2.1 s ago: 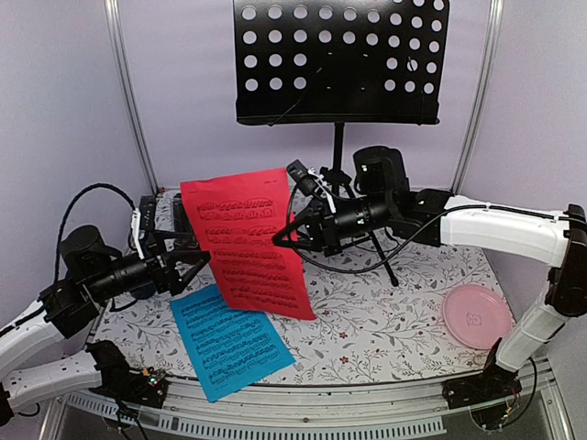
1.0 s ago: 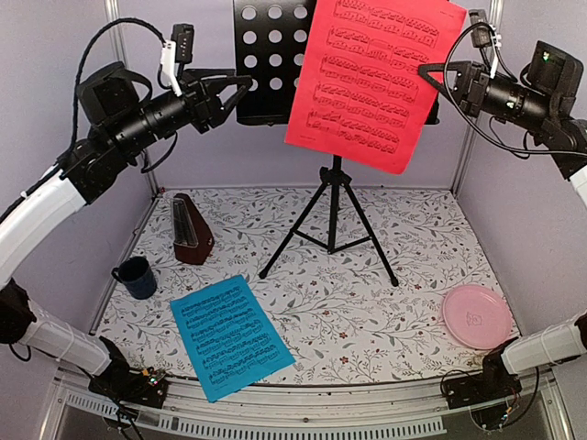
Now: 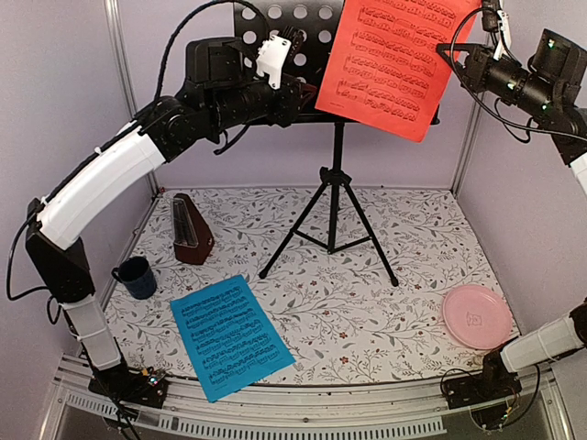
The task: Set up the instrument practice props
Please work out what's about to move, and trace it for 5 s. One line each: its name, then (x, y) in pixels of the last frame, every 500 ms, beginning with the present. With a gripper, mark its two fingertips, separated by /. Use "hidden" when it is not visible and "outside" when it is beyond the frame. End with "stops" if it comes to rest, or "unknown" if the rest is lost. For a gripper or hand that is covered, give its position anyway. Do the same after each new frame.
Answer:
red sheet music: (397, 56) (395, 51) (390, 52) (367, 56) (345, 51) (324, 47) (312, 48) (299, 48) (293, 48) stops
robot's left gripper: (299, 85)/(314, 92) (306, 88)/(307, 88) (304, 86)/(306, 87) (312, 86)/(313, 87) (315, 87)/(316, 88) (316, 88)/(317, 88) (316, 88)/(317, 88) (316, 88)/(317, 89) (304, 81)/(325, 97) (253, 91)/(273, 104) (211, 79)/(226, 84)
robot's right gripper: (439, 48)/(439, 48) (438, 43)/(439, 43) (437, 43)/(437, 43) (411, 44)/(411, 44) (396, 24)/(397, 24) (372, 26)/(372, 26) (358, 25)/(358, 25) (346, 24)/(346, 24) stops

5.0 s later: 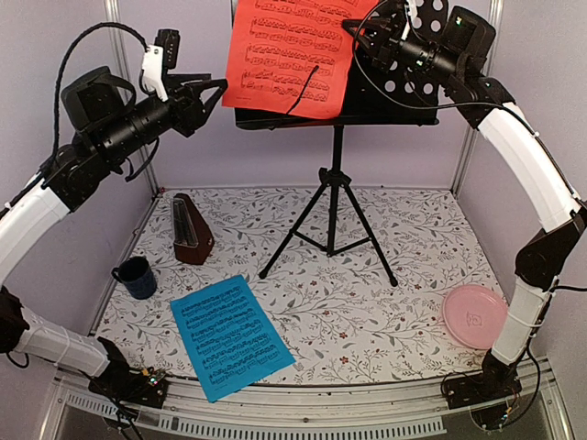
robot's left gripper: (211, 79)/(226, 84) (230, 80)/(234, 82) (228, 79)/(238, 83) (212, 72)/(227, 77) (230, 76)/(230, 76) (239, 95)/(239, 95) stops
robot's right gripper: (344, 23)/(344, 23) (343, 23)/(343, 22) (342, 20)/(342, 20) (342, 20)/(342, 20) (341, 19)/(341, 19) (340, 17)/(340, 17) (336, 25)/(340, 22) (339, 43)/(352, 34) (343, 63)/(355, 59) (341, 76)/(348, 73) (340, 89)/(340, 89)

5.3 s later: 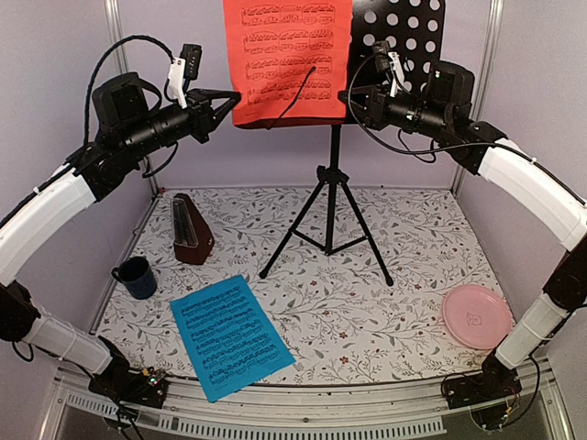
blue sheet music: (230, 336) (230, 336) (230, 336) (230, 336) (230, 336) (232, 332) (234, 325) stops
robot's left gripper: (237, 96)/(237, 96) (235, 95)/(235, 95) (216, 89)/(234, 94) (195, 160)/(218, 163) (199, 266)/(224, 267) (212, 307)/(237, 308) (231, 283)/(256, 277) (218, 263)/(243, 256) (197, 298)/(222, 290) (171, 296)/(195, 282) (177, 304)/(198, 289)
robot's right gripper: (341, 95)/(341, 95) (344, 96)/(344, 96) (341, 95)/(356, 89) (359, 129)/(369, 115) (322, 245)/(329, 231) (303, 281)/(312, 268) (303, 281)/(313, 268) (305, 292)/(317, 282) (290, 316)/(302, 311) (261, 300)/(272, 295) (257, 301)/(265, 297)

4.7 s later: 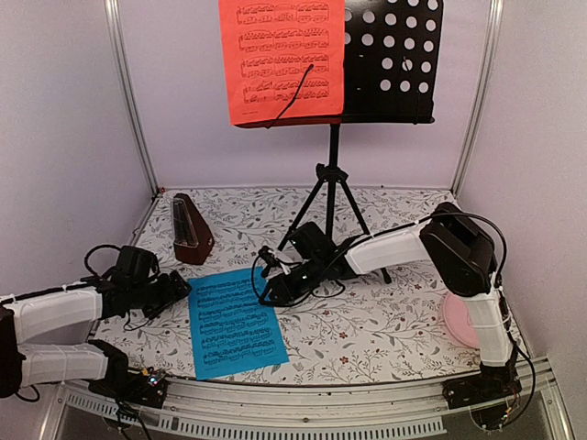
blue sheet music: (234, 323) (229, 323) (228, 317) (223, 319) (219, 313) (219, 314) (221, 317) (214, 302) (201, 274) (209, 263) (238, 287)
robot's left gripper: (168, 304)/(191, 288) (184, 301)/(205, 287) (196, 282)/(212, 270) (182, 294)/(200, 278) (184, 278)/(199, 262) (186, 286)/(197, 274) (188, 293)/(196, 284) (184, 265)/(184, 265) (184, 234)/(184, 234) (219, 237)/(219, 237) (252, 264)/(252, 264)
robot's right gripper: (261, 302)/(270, 298) (255, 300)/(261, 296) (253, 299)/(259, 296) (253, 299)/(258, 296) (253, 299)/(258, 296) (253, 300)/(258, 296) (252, 300)/(257, 296) (256, 306)/(264, 301) (255, 275)/(264, 256) (290, 236)/(298, 190) (287, 271)/(288, 223)

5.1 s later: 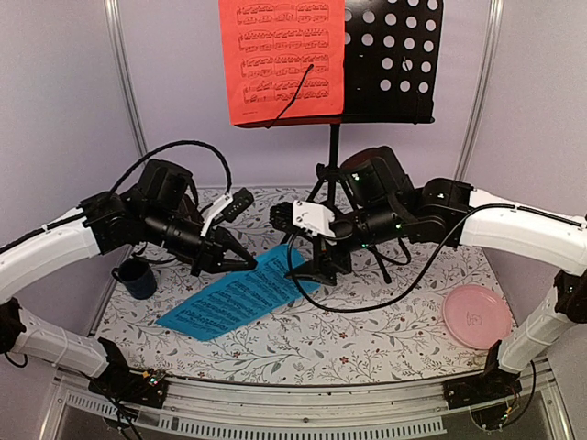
blue sheet music: (246, 294) (250, 297) (256, 293) (262, 285) (266, 277) (269, 275) (269, 276) (267, 277) (265, 277) (275, 241) (290, 191)
robot's left gripper: (255, 266)/(255, 266) (263, 268)/(263, 268) (239, 231)/(247, 251) (230, 229)/(236, 247) (218, 228)/(233, 240) (210, 226)/(228, 235) (221, 226)/(233, 239) (236, 239)/(245, 261) (247, 255)/(250, 270) (250, 260)/(250, 260) (254, 210)/(254, 210)
robot's right gripper: (286, 277)/(286, 233) (281, 269)/(281, 259) (285, 264)/(285, 264) (298, 239)/(299, 239) (294, 232)/(294, 232) (296, 231)/(296, 231) (296, 232)/(296, 232) (293, 238)/(293, 238) (289, 240)/(290, 240) (295, 233)/(300, 212) (376, 148)/(397, 129)

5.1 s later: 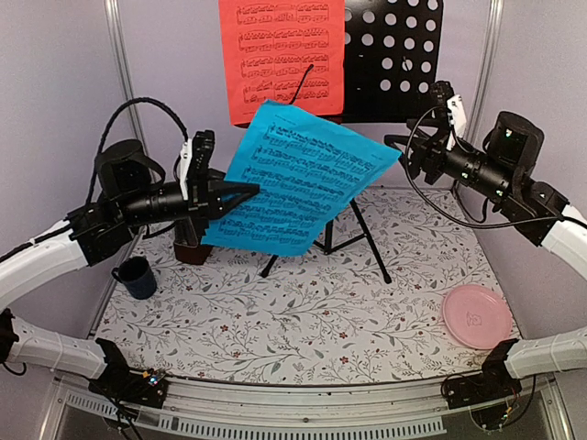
blue sheet music: (293, 180) (310, 117) (323, 63) (331, 56) (339, 53) (343, 55) (346, 57) stops
robot's left gripper: (258, 188)/(258, 188) (288, 79)/(288, 79) (297, 27)/(297, 27) (304, 45)/(304, 45) (302, 38)/(302, 38) (311, 44)/(311, 44) (318, 44)/(318, 44) (323, 49)/(323, 49) stops
robot's right gripper: (387, 137)/(408, 123) (424, 91)/(446, 90) (428, 75)/(447, 74) (402, 79)/(415, 73) (403, 73)/(416, 69) (371, 58)/(381, 51) (368, 44)/(390, 39) (396, 41)/(417, 38) (407, 61)/(423, 59) (400, 74)/(411, 72) (406, 75)/(407, 75)

